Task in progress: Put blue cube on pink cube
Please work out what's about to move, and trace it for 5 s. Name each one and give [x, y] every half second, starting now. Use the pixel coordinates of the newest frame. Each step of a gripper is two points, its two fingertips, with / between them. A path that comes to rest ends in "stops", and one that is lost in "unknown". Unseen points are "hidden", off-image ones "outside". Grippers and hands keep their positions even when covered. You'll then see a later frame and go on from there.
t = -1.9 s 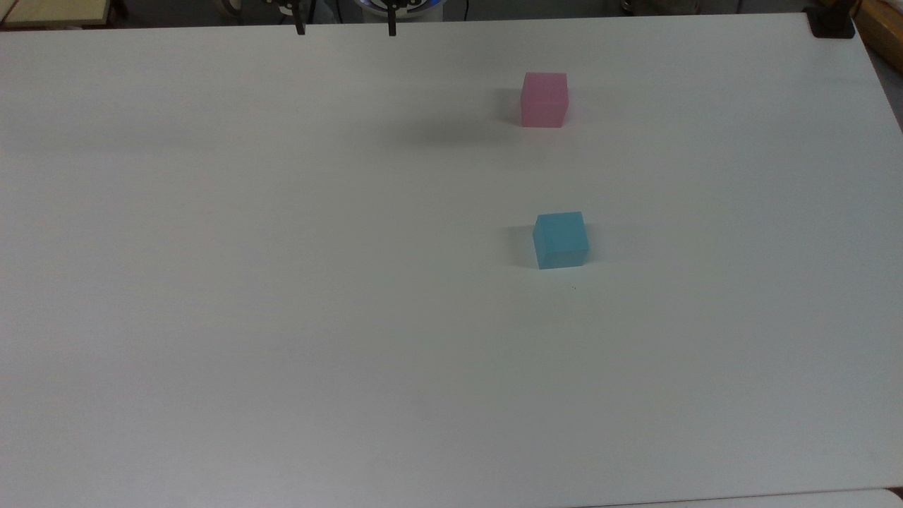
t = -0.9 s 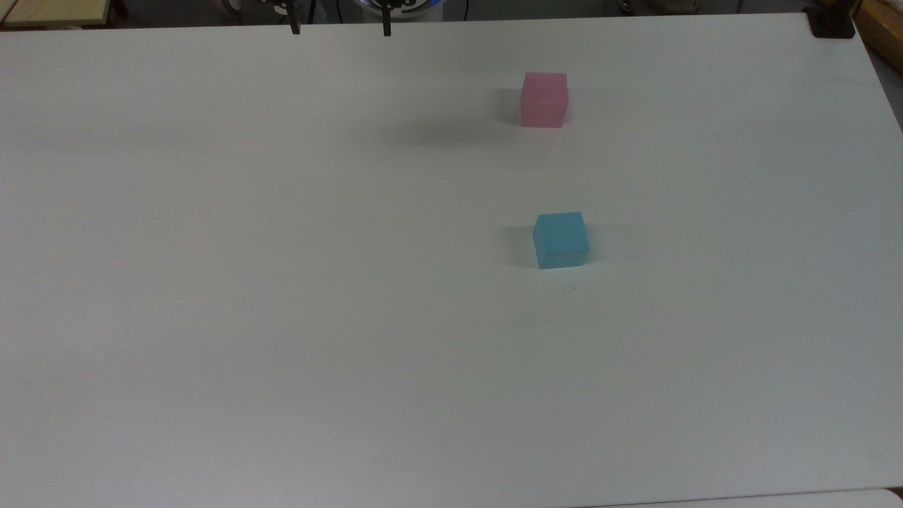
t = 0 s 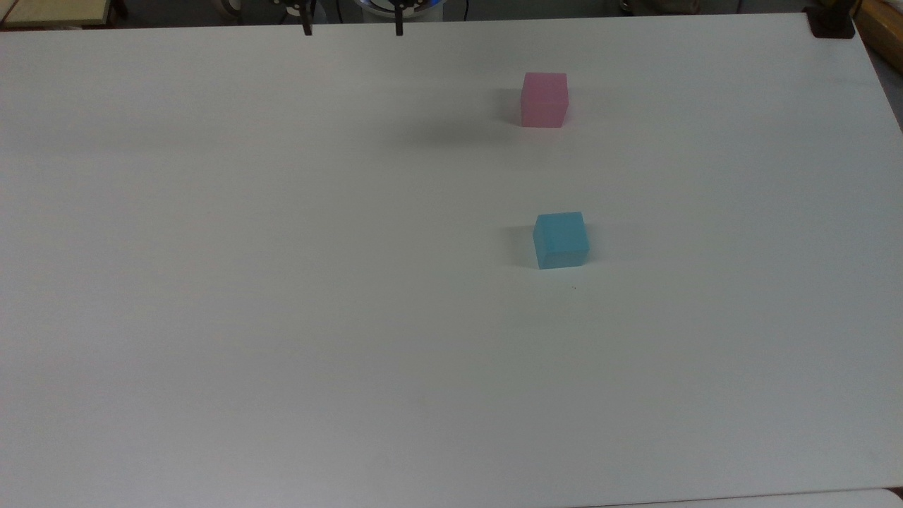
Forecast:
blue cube: [562, 240] [562, 240] [562, 240] [562, 240] [562, 240] [561, 240] [559, 241] [568, 213] [569, 138] [568, 121] [565, 55]
gripper: [316, 33]/[397, 32] [462, 21]/[541, 14] [521, 78]/[598, 71] [537, 181]/[604, 175] [534, 222]/[595, 217] [531, 235]/[590, 231] [542, 243]/[581, 241] [547, 218]/[590, 215] [541, 132]/[591, 130] [540, 124]/[591, 122] [534, 61]/[584, 59]

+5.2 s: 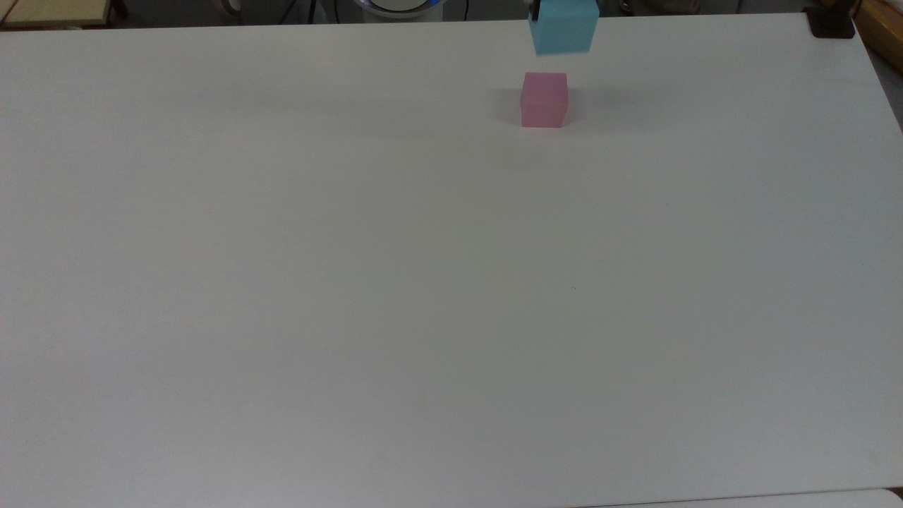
blue cube: [564, 16] hidden [570, 10] [565, 44] [562, 61] [557, 67] stops
gripper: [535, 14]/[583, 11] outside [548, 8]/[589, 8] [545, 52]/[584, 50] [541, 68]/[579, 65] [538, 72]/[576, 70] [532, 72]/[579, 70] [527, 71]/[584, 69] [544, 22]/[608, 19] outside outside

